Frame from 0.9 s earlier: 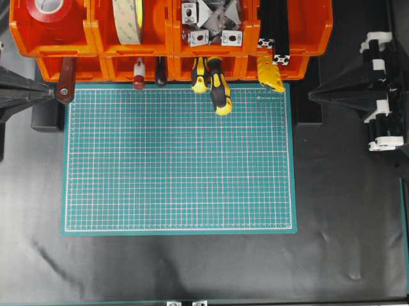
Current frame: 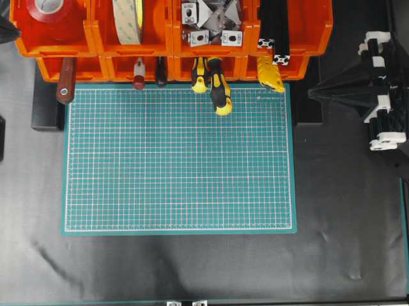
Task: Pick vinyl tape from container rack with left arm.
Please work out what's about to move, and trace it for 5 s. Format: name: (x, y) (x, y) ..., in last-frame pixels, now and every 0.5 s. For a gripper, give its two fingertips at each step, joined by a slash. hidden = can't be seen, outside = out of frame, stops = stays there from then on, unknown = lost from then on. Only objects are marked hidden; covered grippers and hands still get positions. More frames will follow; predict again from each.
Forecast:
red vinyl tape roll: (49, 4) (49, 4) (49, 4) (49, 4) (49, 4) hidden hidden (90, 131) (149, 189) (172, 187) (174, 182)
robot's left gripper: (25, 32)/(25, 38) (56, 1)/(56, 48) outside/(53, 51) (59, 2)/(62, 52) (60, 12)/(61, 44) (59, 20)/(60, 35) outside/(35, 6) (77, 117)/(74, 137) (146, 197)/(141, 213) (174, 195)/(170, 207) (174, 193)/(171, 205)
robot's right gripper: (317, 93)/(316, 85) (318, 92)/(317, 84) (320, 92)/(318, 84) (320, 91)/(319, 83) (326, 89)/(325, 81) (326, 89)/(325, 81) (332, 87)/(331, 79) (338, 85)/(337, 77) (345, 84)/(344, 75) (350, 81)/(349, 73) (351, 81)/(350, 73)

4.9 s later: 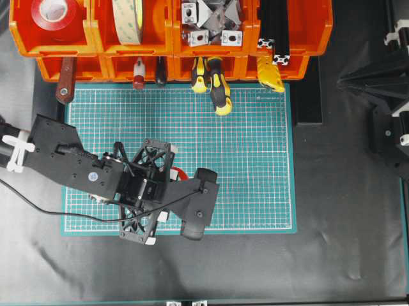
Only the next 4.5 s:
robot's left gripper: (174, 193)/(171, 205) (176, 183)/(171, 206) (175, 168)/(165, 212) (176, 165)/(167, 212) (131, 160)/(118, 212) (103, 151)/(87, 207) (75, 139)/(55, 197) (75, 135)/(56, 192) (76, 134)/(57, 191) (78, 129)/(61, 187)

